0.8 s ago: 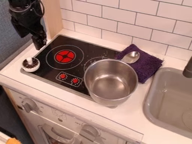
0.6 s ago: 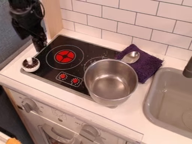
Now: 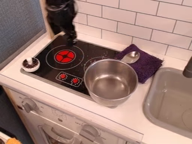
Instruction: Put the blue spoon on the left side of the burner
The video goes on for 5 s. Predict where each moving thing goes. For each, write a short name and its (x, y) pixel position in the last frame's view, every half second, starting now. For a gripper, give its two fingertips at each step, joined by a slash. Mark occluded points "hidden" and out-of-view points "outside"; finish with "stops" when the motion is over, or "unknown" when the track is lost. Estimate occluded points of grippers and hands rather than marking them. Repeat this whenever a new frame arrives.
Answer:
spoon with blue handle: (120, 64) (120, 64) (120, 64) (120, 64) (120, 64) (120, 64) (117, 64) (104, 57) (87, 46) (74, 43) (60, 41)
black robot gripper: (57, 33)/(71, 45) (95, 32)/(106, 45) (128, 34)/(139, 48) (128, 42)/(139, 56) (129, 50)/(139, 64) (130, 54)/(138, 66) (129, 54)/(135, 63) (118, 45)/(124, 54) (105, 32)/(111, 41) (87, 29)/(95, 37) (70, 25)/(79, 32)

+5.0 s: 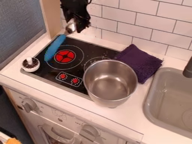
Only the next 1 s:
spoon with blue handle: (60, 41) (59, 45) (58, 50)
black robot gripper: (70, 25)/(79, 32) (65, 28)/(76, 35) (60, 31)/(73, 38)

